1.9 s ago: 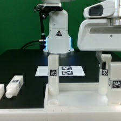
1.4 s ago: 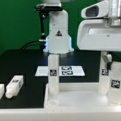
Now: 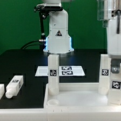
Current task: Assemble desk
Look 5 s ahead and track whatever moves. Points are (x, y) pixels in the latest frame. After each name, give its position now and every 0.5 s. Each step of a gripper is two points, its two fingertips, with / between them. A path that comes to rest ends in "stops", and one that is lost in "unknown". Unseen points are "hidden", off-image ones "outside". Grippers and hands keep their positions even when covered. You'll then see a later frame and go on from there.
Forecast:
white desk leg: (116, 84) (116, 84) (116, 84) (114, 84) (114, 84) (114, 84) (115, 84) stops
gripper: (114, 68)/(116, 71) (111, 68)/outside (104, 70)/outside (109, 71)/(120, 72) (110, 69)/(114, 71) (110, 69)/(115, 73) (109, 70)/outside (104, 72)/outside (110, 72)/outside (113, 71)/(117, 74) (112, 71)/(120, 75)

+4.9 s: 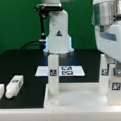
white desk leg: (116, 85) (116, 85) (116, 85) (115, 85) (113, 85) (113, 85) (110, 85) stops
white desk leg: (54, 74) (54, 74) (54, 74) (54, 74) (52, 74) (54, 71) (53, 72) stops
white desk top: (82, 97) (82, 97) (82, 97) (82, 97) (81, 97) (81, 95) (80, 96) stops
gripper: (113, 71)/(117, 74) (107, 71)/outside (105, 74)/outside (109, 73)/outside (106, 72)/(112, 75) (110, 71)/(111, 75) (111, 72)/(109, 75) (110, 62)/(106, 68) (108, 60)/(104, 65) (86, 53)/(85, 55) (78, 53)/(86, 54)

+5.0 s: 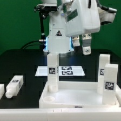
white desk leg: (15, 86) (15, 86) (15, 86) (15, 86) (15, 86) (15, 86) (15, 86) (15, 86) (17, 79) (21, 74) (25, 70)
gripper: (78, 53)/(86, 54) (46, 48)/(62, 47) (41, 49)/(62, 46) (21, 56)/(42, 54) (10, 62)/(31, 61) (6, 66)/(25, 66) (5, 79)/(23, 80) (10, 82)/(27, 84) (15, 80)/(23, 80) (15, 68)/(23, 68) (19, 69)/(26, 69)

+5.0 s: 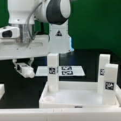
white desk leg: (25, 70) (37, 73) (32, 71) (26, 69) (26, 70) (25, 71) (24, 72) (23, 74) (26, 77) (27, 77) (28, 77)
gripper: (19, 69)/(26, 69) (29, 72)/(36, 70) (23, 72)/(27, 68) (18, 71)/(20, 68) (15, 70)/(14, 67) (20, 73)/(17, 70) (22, 73)/(17, 71) (26, 77)/(20, 75) (26, 78)/(21, 76) (25, 74)/(19, 66) (22, 73)/(22, 64)

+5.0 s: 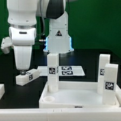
white desk leg: (28, 77) (28, 77) (28, 77) (28, 77) (28, 77) (28, 77) (28, 77) (28, 77) (28, 77) (28, 74) (31, 61)
gripper: (22, 73)/(22, 64) (12, 73)/(24, 65) (11, 72)/(28, 66) (13, 73)/(31, 71) (14, 72)/(30, 73) (19, 70)/(32, 72) (23, 70)/(35, 71) (22, 72)/(34, 74) (17, 77)/(29, 79) (22, 75)/(27, 76) (24, 61)/(30, 61)

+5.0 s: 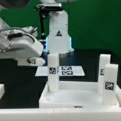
white desk leg: (31, 61) (34, 61) (37, 62) (40, 63) (43, 66) (46, 69) (48, 75) (49, 79) (48, 80) stops
gripper: (24, 61)/(30, 61) (17, 55)/(25, 54) (16, 53)/(26, 53) (30, 52)/(40, 52) (40, 57)/(51, 57) (40, 59)/(52, 60) (42, 66)/(53, 66) (43, 70)/(54, 71) (40, 70)/(56, 71) (41, 67)/(66, 66) (34, 71)/(59, 70)

